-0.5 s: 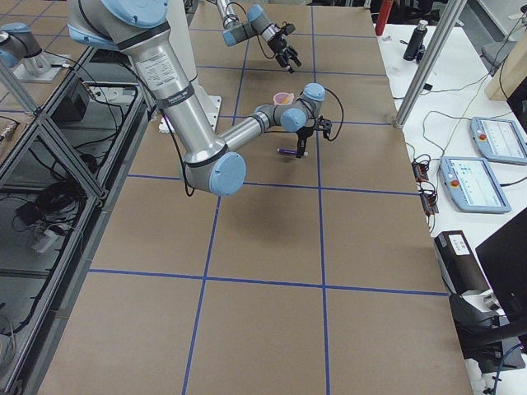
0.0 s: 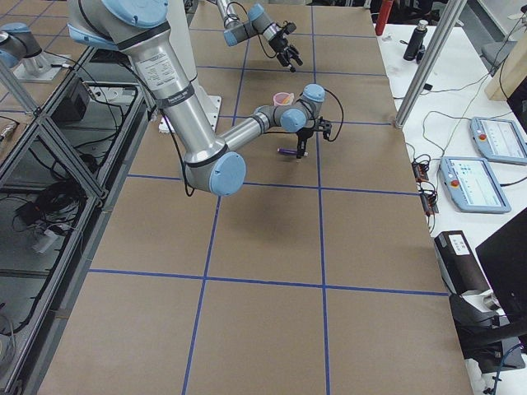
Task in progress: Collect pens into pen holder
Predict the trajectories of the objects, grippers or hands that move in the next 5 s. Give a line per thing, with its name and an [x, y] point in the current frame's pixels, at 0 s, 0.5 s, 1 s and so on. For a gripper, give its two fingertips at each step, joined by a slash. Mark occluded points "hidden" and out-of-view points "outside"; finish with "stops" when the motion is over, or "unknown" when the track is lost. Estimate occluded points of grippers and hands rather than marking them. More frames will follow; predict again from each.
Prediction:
purple pen: [292, 152] [294, 149] [296, 146] [297, 142] [305, 114] [313, 86] [304, 81] [297, 84] [292, 89] [289, 93] [286, 98]
robot's left gripper: [302, 65]/[295, 72] [302, 65]/[296, 72] [302, 66]/[296, 72] [303, 65]/[296, 72] [308, 59]/[302, 66] [313, 55]/[308, 63] [314, 58]/[309, 66] [314, 59]/[310, 67] [314, 60]/[310, 68] [315, 59]/[310, 68] [321, 50]/[317, 58]
robot's right gripper: [299, 149]/[298, 158] [298, 151]/[298, 159] [298, 153]/[298, 157] [303, 144]/[302, 147] [317, 106]/[318, 109] [321, 78]/[322, 81] [309, 74]/[311, 77] [298, 79]/[300, 82] [296, 83]/[298, 86] [290, 79]/[296, 88] [290, 75]/[298, 90]

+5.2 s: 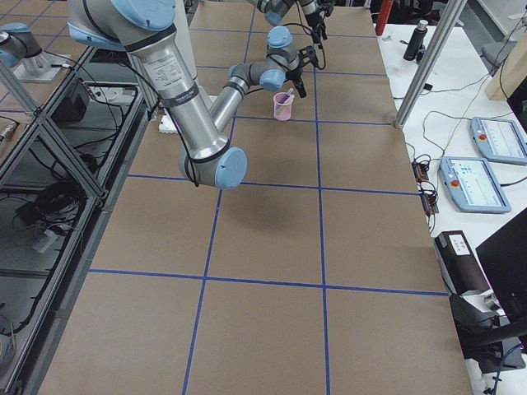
robot's left gripper: [325, 40]/[321, 49] [334, 10]/[329, 19] outside outside outside outside outside stops
robot's right gripper: [297, 81]/[304, 97] [319, 127]/[323, 146] [325, 177]/[333, 199] [317, 204]/[324, 228] [310, 220]/[315, 246] [305, 231]/[307, 259] [292, 246]/[292, 275] [283, 257]/[281, 287] stops

